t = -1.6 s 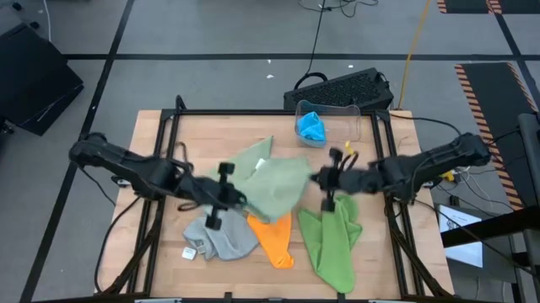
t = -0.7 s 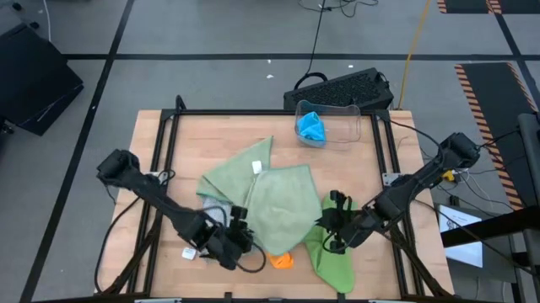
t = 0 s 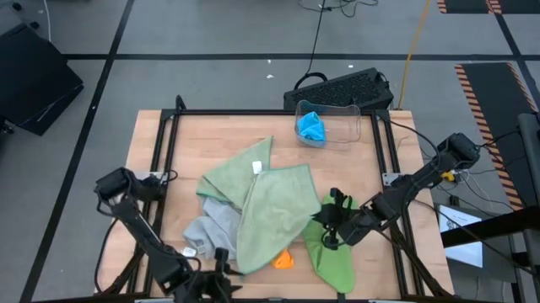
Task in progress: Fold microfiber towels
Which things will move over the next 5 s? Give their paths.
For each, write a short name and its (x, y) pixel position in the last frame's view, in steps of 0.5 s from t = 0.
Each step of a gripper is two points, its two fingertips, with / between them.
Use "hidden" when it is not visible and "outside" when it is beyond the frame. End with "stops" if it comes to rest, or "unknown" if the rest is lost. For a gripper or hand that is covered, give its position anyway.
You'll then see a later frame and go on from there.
pale green towel: (274, 214) (274, 213) (273, 213) (273, 213) (269, 204) (263, 187) (260, 190) (256, 212) (255, 217) stops
robot's left gripper: (246, 274)/(244, 285) (244, 271)/(245, 286) (238, 263)/(242, 277) (236, 265)/(237, 268) (226, 236)/(226, 237) (222, 157)/(222, 158) (220, 198)/(220, 200) (216, 259)/(215, 261) (219, 228)/(219, 232) (209, 223)/(212, 237) (229, 272)/(227, 285)
robot's right gripper: (311, 217)/(311, 217) (309, 210)/(309, 210) (310, 210)/(310, 210) (310, 215)/(310, 215) (309, 211)/(309, 211) (299, 162)/(299, 162) (300, 176)/(300, 176) (299, 223)/(299, 223) (294, 217)/(294, 216) (292, 204)/(292, 203) (291, 193)/(291, 193)

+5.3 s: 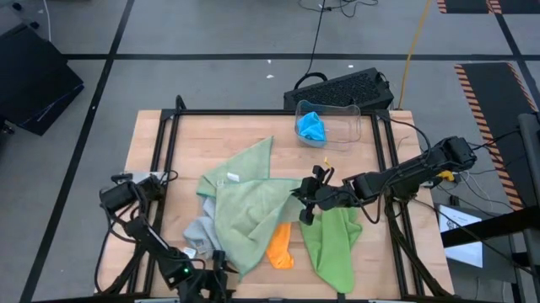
pale green towel: (254, 220) (254, 219) (255, 218) (258, 216) (251, 185) (249, 171) (254, 182) (260, 193) (261, 196) (260, 195) (259, 187)
robot's left gripper: (238, 273)/(236, 290) (244, 268)/(241, 281) (240, 267)/(240, 268) (219, 234)/(219, 234) (207, 159)/(207, 159) (202, 132)/(202, 132) (221, 202)/(221, 203) (219, 198)/(220, 198) (216, 177)/(216, 177) (222, 204)/(222, 205) (201, 171)/(202, 171)
robot's right gripper: (291, 192)/(291, 192) (291, 192)/(291, 192) (291, 206)/(291, 206) (291, 225)/(291, 224) (288, 177)/(288, 177) (301, 147)/(301, 147) (298, 199)/(298, 199) (303, 202)/(303, 202) (304, 186)/(304, 186) (303, 205)/(303, 205) (316, 212)/(316, 212)

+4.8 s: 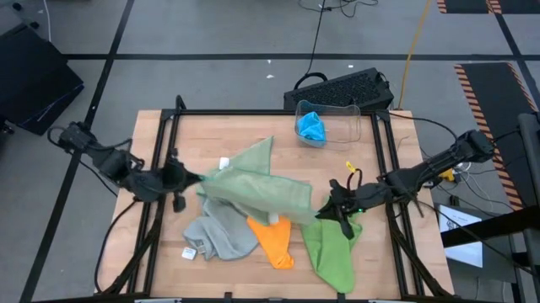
pale green towel: (259, 194) (260, 176) (261, 167) (261, 187) (265, 198) (267, 197) stops
robot's left gripper: (204, 177)/(204, 178) (206, 184)/(206, 185) (206, 140)/(206, 140) (210, 199)/(210, 199) (219, 192)/(219, 192) (220, 177)/(220, 178) (224, 174)/(224, 175) (223, 171)/(224, 172) (222, 173)/(226, 179) (227, 205)/(228, 215) (224, 200)/(226, 214)
robot's right gripper: (315, 216)/(314, 216) (313, 202)/(313, 202) (308, 153)/(308, 153) (312, 194)/(312, 194) (313, 197)/(313, 197) (316, 183)/(316, 183) (314, 178)/(314, 177) (314, 172)/(318, 165) (311, 186)/(314, 179) (310, 199)/(312, 191) (298, 195)/(300, 188)

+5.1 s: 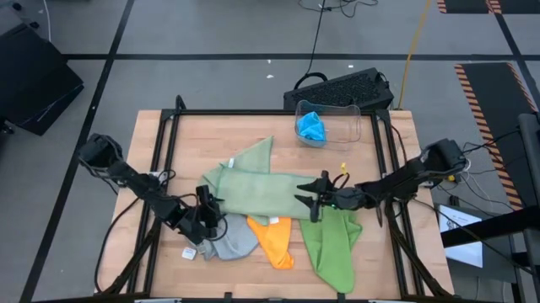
robot's left gripper: (224, 201)/(226, 213) (221, 202)/(222, 211) (222, 209)/(222, 210) (223, 208)/(223, 209) (224, 204)/(224, 206) (227, 206)/(227, 207) (215, 197)/(217, 207) (226, 189)/(229, 201) (230, 183)/(231, 193) (230, 191)/(230, 191) (232, 209)/(232, 213)
robot's right gripper: (293, 195)/(296, 188) (271, 203)/(273, 194) (247, 209)/(250, 200) (231, 214)/(233, 205) (228, 212)/(229, 202) (228, 206)/(229, 203) (230, 198)/(230, 198) (233, 194)/(233, 194) (235, 197)/(235, 197) (238, 211)/(238, 211) (252, 235)/(252, 235)

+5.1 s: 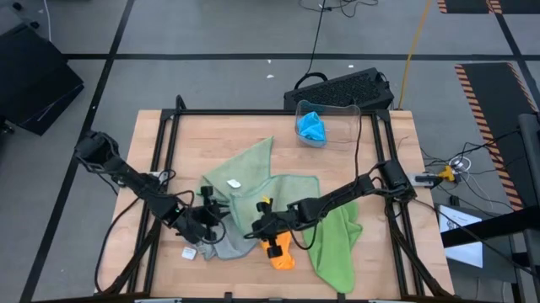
robot's left gripper: (229, 206)/(230, 211) (229, 206)/(228, 217) (236, 201)/(233, 212) (238, 197)/(235, 209) (239, 200)/(237, 207) (239, 205)/(239, 205) (242, 205)/(242, 206) (242, 204)/(242, 205) (243, 203)/(243, 203) (243, 202)/(243, 202) (245, 209)/(245, 209)
robot's right gripper: (253, 235)/(253, 235) (254, 233)/(254, 232) (260, 228)/(260, 228) (261, 223)/(261, 223) (261, 222)/(260, 221) (263, 222)/(263, 222) (268, 239)/(267, 230) (262, 244)/(262, 233) (259, 238)/(259, 230) (259, 238)/(259, 238) (271, 246)/(271, 246)

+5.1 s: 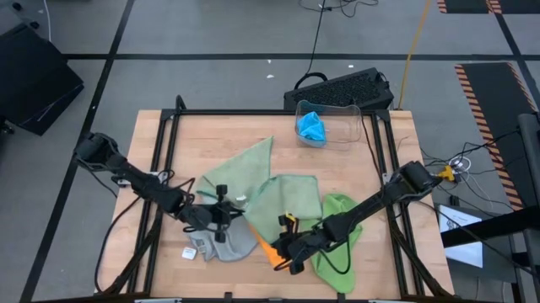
pale green towel: (282, 205) (283, 205) (284, 201) (287, 192) (273, 167) (270, 174) (274, 189) (277, 200) (278, 197) stops
robot's left gripper: (245, 212)/(245, 212) (248, 208)/(248, 209) (251, 207)/(251, 208) (248, 172)/(248, 172) (241, 135)/(241, 135) (241, 203)/(241, 204) (247, 225)/(247, 225) (257, 192)/(257, 193) (260, 177)/(260, 177) (261, 169)/(261, 171) (262, 158)/(264, 167)
robot's right gripper: (274, 249)/(274, 248) (278, 245)/(278, 244) (280, 233)/(280, 233) (285, 176)/(285, 176) (289, 126)/(289, 126) (290, 200)/(290, 200) (293, 222)/(293, 222) (298, 195)/(298, 195) (299, 185)/(299, 185) (300, 180)/(300, 179) (297, 181)/(301, 174)

